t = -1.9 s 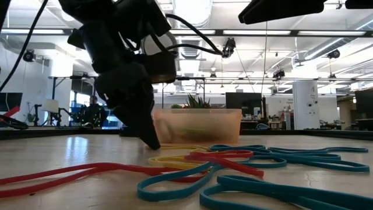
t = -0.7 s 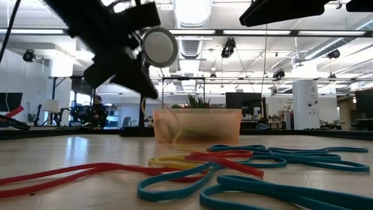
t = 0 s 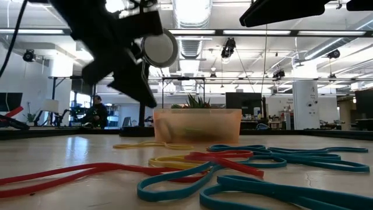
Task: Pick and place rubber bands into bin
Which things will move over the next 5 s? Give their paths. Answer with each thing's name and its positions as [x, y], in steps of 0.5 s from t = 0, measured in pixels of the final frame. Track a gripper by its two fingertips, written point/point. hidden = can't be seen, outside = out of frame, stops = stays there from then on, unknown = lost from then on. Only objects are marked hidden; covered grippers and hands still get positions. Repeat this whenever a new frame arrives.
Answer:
yellow rubber band: [153, 145] [153, 145] [153, 145] [153, 145] [152, 140] [149, 130] [147, 120] [159, 85] [174, 85] [179, 96] [183, 107]
robot's left gripper: [152, 104]/[152, 104] [141, 130]/[141, 133] [152, 136]/[152, 137] [152, 142]/[151, 141] [149, 150]/[149, 150] [148, 149]/[148, 149] [149, 105]/[149, 105] [164, 41]/[164, 41] [173, 49]/[173, 49] [182, 78]/[182, 78] [182, 85]/[184, 87]
robot's right gripper: [245, 25]/[242, 24] [246, 25]/[242, 25] [246, 26]/[243, 26] [248, 29]/[244, 29] [248, 29]/[244, 29] [248, 29]/[244, 29] [248, 30]/[245, 30] [248, 31]/[245, 31] stops

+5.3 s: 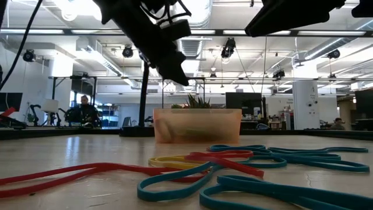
teal rubber band: [238, 148] [238, 148] [238, 148] [238, 148] [238, 148] [238, 146] [237, 140] [232, 104] [200, 67] [200, 90] [207, 111]
robot's left gripper: [183, 80]/[185, 82] [172, 55]/[171, 53] [157, 46]/[153, 45] [154, 54]/[150, 53] [155, 54]/[151, 54] [155, 54]/[151, 54] [154, 56]/[151, 56] [156, 55]/[152, 55] [155, 56]/[152, 56] [155, 56]/[152, 56] [153, 59]/[150, 60]
robot's right gripper: [250, 35]/[247, 34] [266, 50]/[261, 51] [258, 92]/[253, 91] [245, 140]/[242, 137] [249, 147]/[245, 144] [248, 155]/[246, 153] [244, 130]/[244, 130] [229, 65]/[229, 65] [204, 25]/[204, 25] [198, 54]/[198, 54] [208, 89]/[208, 89]

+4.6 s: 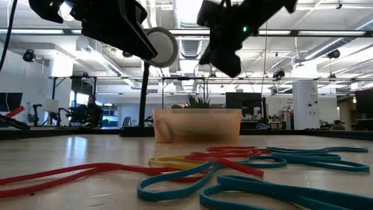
teal rubber band: [199, 96] [209, 114] [209, 120] hidden hidden hidden hidden hidden hidden hidden hidden
red rubber band: [96, 176] [96, 176] [96, 176] [96, 176] [96, 176] [96, 176] [96, 176] [96, 176] [96, 176] [97, 175] [96, 167]
robot's left gripper: [155, 56]/[152, 56] [153, 59]/[150, 60] [154, 59]/[151, 59] [154, 59]/[150, 59] [183, 56]/[179, 57] [163, 67]/[153, 62] [127, 86]/[112, 82] [126, 148]/[113, 149] [117, 155]/[105, 155] [116, 198]/[104, 202] [98, 202]/[98, 202]
robot's right gripper: [200, 62]/[200, 62] [209, 93]/[209, 93] [209, 100]/[209, 98] [217, 104]/[217, 100] [228, 72]/[226, 70] [261, 60]/[256, 59] stops

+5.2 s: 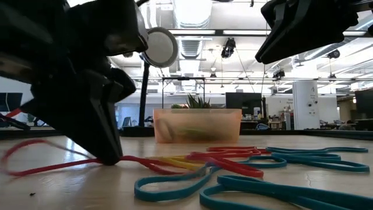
red rubber band: [93, 161] [130, 128] [164, 71] [185, 90] [200, 101] [205, 108] [204, 118] hidden hidden hidden hidden
yellow rubber band: [177, 162] [168, 148] [147, 158] stops
robot's left gripper: [111, 185]/[111, 185] [146, 101]/[146, 101] [169, 49]/[169, 49] [184, 64]/[184, 64] [200, 83]/[200, 83] [200, 87]/[200, 87] [199, 86]/[201, 89] [193, 76]/[194, 79] [173, 63]/[172, 65] [171, 66]/[169, 69] [170, 67]/[168, 70]
robot's right gripper: [262, 61]/[258, 61] [262, 62]/[259, 61] [264, 65]/[260, 64] [264, 65]/[260, 64] [264, 65]/[261, 64] [264, 65]/[261, 64] [264, 65]/[261, 64] [272, 84]/[269, 82] [275, 100]/[272, 98] [278, 149]/[274, 146] [277, 160]/[274, 157]

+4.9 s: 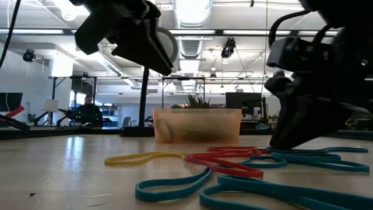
teal rubber band: [318, 151] [318, 151] [317, 149] [307, 136] [270, 106] [220, 72] [204, 90] [206, 111] hidden hidden hidden
robot's left gripper: [170, 67]/[168, 70] [171, 66]/[169, 69] [170, 65]/[169, 68] [170, 66]/[169, 68] [170, 65]/[169, 68] [166, 68]/[165, 71] [154, 74]/[152, 77] [154, 74]/[152, 78] [155, 73]/[154, 76] [155, 74]/[153, 77] [160, 65]/[155, 63]
robot's right gripper: [277, 155]/[274, 152] [279, 165]/[276, 163] [278, 160]/[278, 159] [268, 112]/[268, 112] [252, 69]/[252, 69] [216, 24]/[216, 24] [206, 57]/[206, 57] [212, 89]/[212, 89] [214, 102]/[214, 102] [214, 105]/[215, 103] [226, 73]/[224, 72]

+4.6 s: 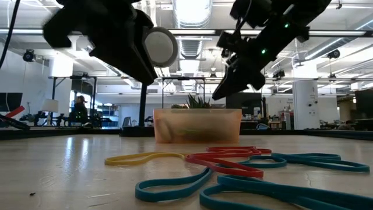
yellow rubber band: [147, 158] [147, 158] [147, 158] [147, 158] [144, 150] [156, 130] [169, 110] [181, 90] [191, 95] [191, 107] [191, 117]
robot's left gripper: [153, 77]/[150, 80] [158, 69]/[152, 66] [154, 83]/[148, 80] [129, 142]/[119, 144] [108, 165]/[100, 168] [117, 162]/[117, 162] [149, 104]/[149, 104] [185, 54]/[185, 54] [188, 65]/[188, 65] [189, 84]/[189, 84] [182, 88]/[183, 90]
robot's right gripper: [213, 99]/[214, 97] [234, 68]/[230, 68] [266, 77]/[259, 77] [266, 83]/[260, 83] [266, 83]/[260, 83] [266, 83]/[260, 83] [267, 85]/[262, 85] [269, 87]/[263, 87] [269, 88]/[264, 87] [270, 91]/[265, 90] [270, 91]/[265, 91]

